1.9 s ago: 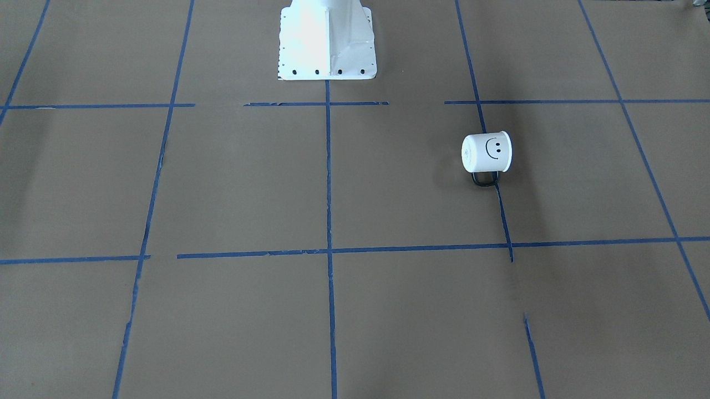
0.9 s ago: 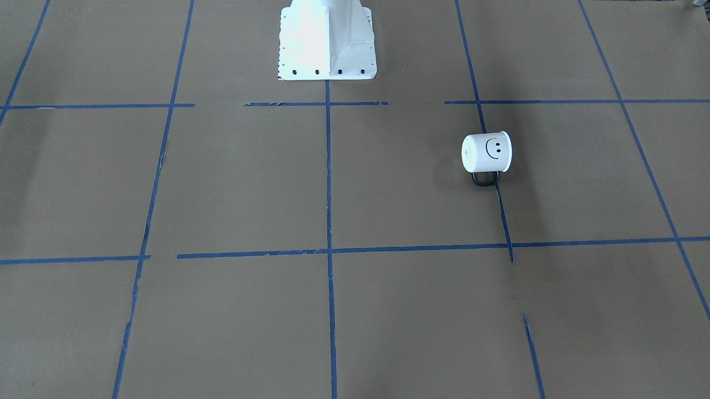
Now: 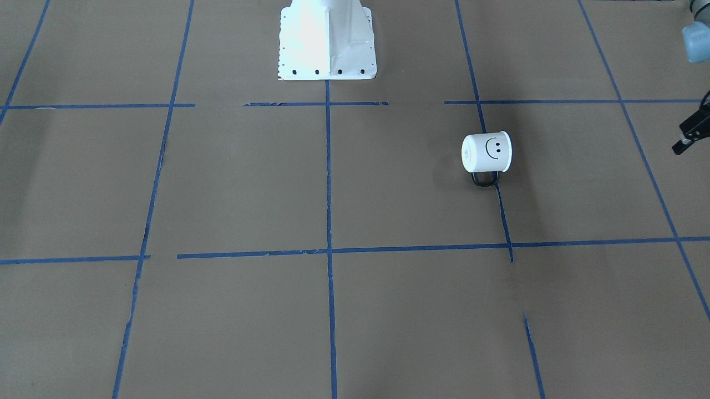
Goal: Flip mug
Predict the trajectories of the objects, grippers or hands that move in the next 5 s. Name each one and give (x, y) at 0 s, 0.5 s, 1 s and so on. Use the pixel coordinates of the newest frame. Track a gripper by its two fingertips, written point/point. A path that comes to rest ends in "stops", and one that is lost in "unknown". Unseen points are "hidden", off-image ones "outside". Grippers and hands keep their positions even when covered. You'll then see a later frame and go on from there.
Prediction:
white smiley mug: (486, 154) (486, 154) (486, 154) (486, 154) (480, 153) (456, 150) (432, 148) (407, 154) (381, 162) (354, 164) (335, 164)
robot's left gripper: outside/(672, 154) (636, 164)/(604, 159) (567, 156)/(543, 148) (528, 153)/(509, 143) (508, 159)/(492, 147) (486, 148)/(478, 141) (446, 125)/(445, 124) (386, 151)/(384, 151) (344, 164)/(342, 164) (320, 171)/(317, 172) (315, 159)/(313, 159)

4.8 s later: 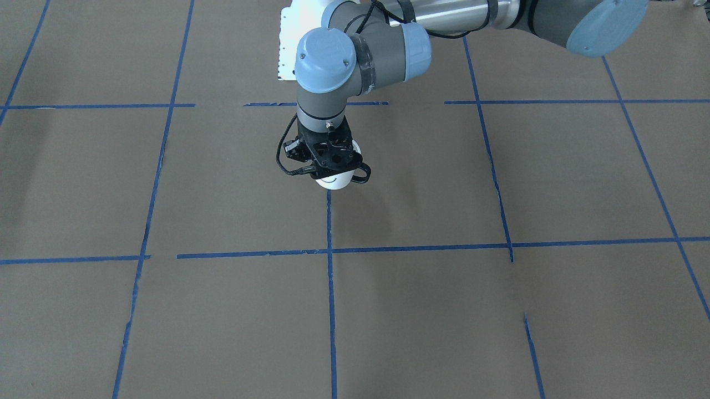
robot's left gripper: (318, 165)/(315, 166) (310, 152)/(307, 153) (313, 158)/(310, 159) (325, 159)/(301, 164) (348, 136)/(306, 141) (469, 154)/(423, 151) (640, 172)/(587, 164) outside outside stops

